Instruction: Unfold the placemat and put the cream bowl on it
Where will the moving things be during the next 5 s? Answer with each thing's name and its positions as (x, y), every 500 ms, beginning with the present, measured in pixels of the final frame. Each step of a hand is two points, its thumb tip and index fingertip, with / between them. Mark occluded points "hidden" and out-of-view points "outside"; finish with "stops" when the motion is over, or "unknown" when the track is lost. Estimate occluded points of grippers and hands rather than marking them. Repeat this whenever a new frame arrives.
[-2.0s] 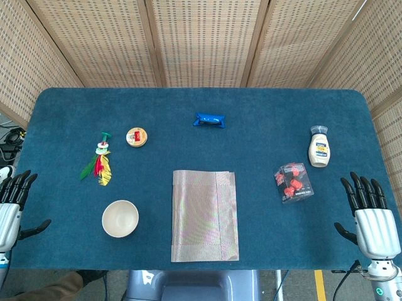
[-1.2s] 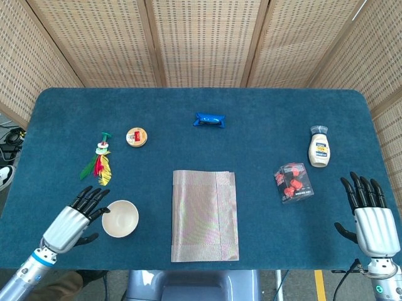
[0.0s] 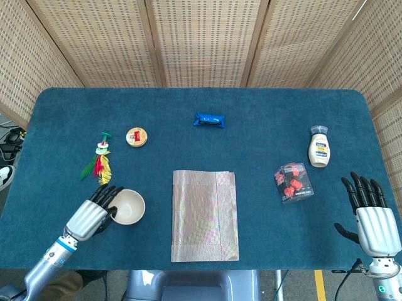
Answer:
cream bowl: (127, 207) (76, 164) (54, 162) (60, 174) stops
left robot hand: (112, 219)/(114, 215) (67, 182)/(68, 178) (50, 179)/(49, 171) (59, 186)/(48, 145) (69, 194)/(58, 148) (125, 210)/(149, 179) (175, 225)/(197, 211) (219, 236)/(225, 236) (231, 250)/(236, 251) (239, 260)/(244, 262) (239, 263)/(243, 266)
right robot hand: (335, 224)/(342, 178) (334, 224)/(340, 179) (332, 226)/(337, 180) (332, 226)/(338, 180) (330, 226)/(335, 181) (338, 219)/(347, 174) (345, 216)/(356, 171) (352, 213)/(366, 168) (356, 213)/(371, 167) (361, 213)/(376, 167) (362, 213)/(378, 167)

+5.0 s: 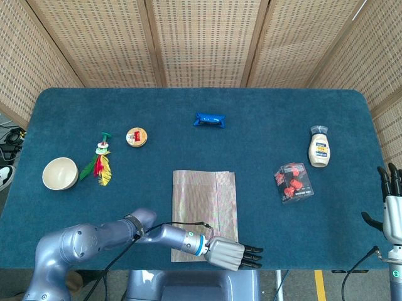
beige woven placemat: (205, 216) (205, 216) (205, 216) (204, 216) (204, 216) (204, 215) (205, 214) (203, 213) (186, 212) (168, 212) (154, 212)
left robot hand: (239, 263)/(243, 266) (241, 264)/(246, 268) (240, 264)/(244, 268) (239, 263)/(243, 267) (240, 263)/(243, 266) (238, 253)/(242, 255) (223, 229)/(227, 229) (191, 211)/(194, 209) (140, 206)/(142, 202) (107, 213)/(108, 209) (82, 219)/(83, 209)
right robot hand: (362, 213)/(378, 167) (361, 213)/(378, 167) (362, 213)/(378, 167) (361, 213)/(378, 167) (361, 213)/(377, 167) (360, 214)/(375, 168) (356, 215)/(370, 169) (350, 217)/(361, 171) (344, 219)/(353, 173) (341, 221)/(349, 174) (335, 222)/(340, 176)

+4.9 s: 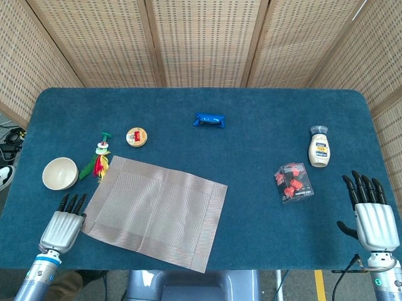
left robot hand: (84, 220)/(85, 216) (76, 216)/(76, 184) (68, 209)/(62, 162) (72, 207)/(67, 160) (65, 204)/(58, 158) (66, 204)/(59, 157) (68, 204)/(63, 157) (70, 205)/(64, 158) (71, 205)/(65, 158) (72, 206)/(68, 159) (73, 206)/(69, 159)
right robot hand: (337, 221)/(344, 176) (327, 225)/(326, 180) (298, 230)/(280, 191) (255, 248)/(224, 227) (215, 262)/(194, 258) (202, 263)/(182, 259) (196, 260)/(178, 254) (193, 258)/(175, 252) (190, 256)/(174, 250) (189, 256)/(176, 251) (188, 256)/(181, 252)

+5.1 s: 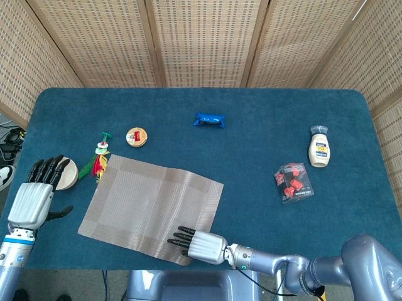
beige woven placemat: (150, 210) (157, 213) (163, 216) (172, 218) (173, 213) (186, 217) (194, 223) stops
left robot hand: (73, 206)/(70, 159) (73, 207)/(71, 159) (75, 208)/(72, 161) (76, 210)/(75, 163) stops
right robot hand: (188, 256)/(182, 253) (190, 256)/(187, 255) (202, 252)/(199, 250) (217, 236)/(214, 234) (224, 216)/(222, 213) (237, 226)/(235, 223) (238, 245)/(235, 242) (232, 246)/(230, 243) (232, 245)/(230, 241) (243, 241)/(225, 227) (278, 220)/(255, 191)

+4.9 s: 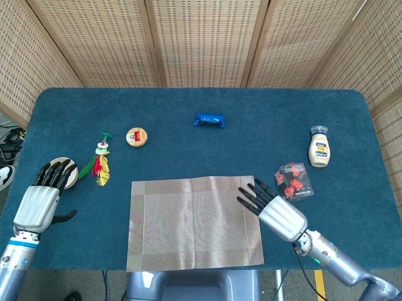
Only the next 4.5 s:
cream bowl: (60, 174) (60, 174) (60, 174) (60, 174) (60, 173) (64, 174) (105, 171) (161, 200) (193, 221) (192, 220)
left robot hand: (77, 211)/(76, 165) (72, 207)/(70, 163) (62, 204)/(58, 165) (60, 200)/(57, 176) (57, 193)/(57, 186) (60, 190)/(60, 186) (96, 188)/(97, 185) (149, 210)/(152, 206) (177, 228)/(191, 214) (168, 232)/(197, 204)
right robot hand: (266, 223)/(237, 198) (315, 213)/(309, 171) (318, 221)/(317, 180) (318, 221)/(316, 179) (317, 221)/(316, 179) (317, 220)/(317, 178) (319, 219)/(321, 177) (322, 218)/(325, 176) (324, 218)/(328, 175) (325, 218)/(329, 174)

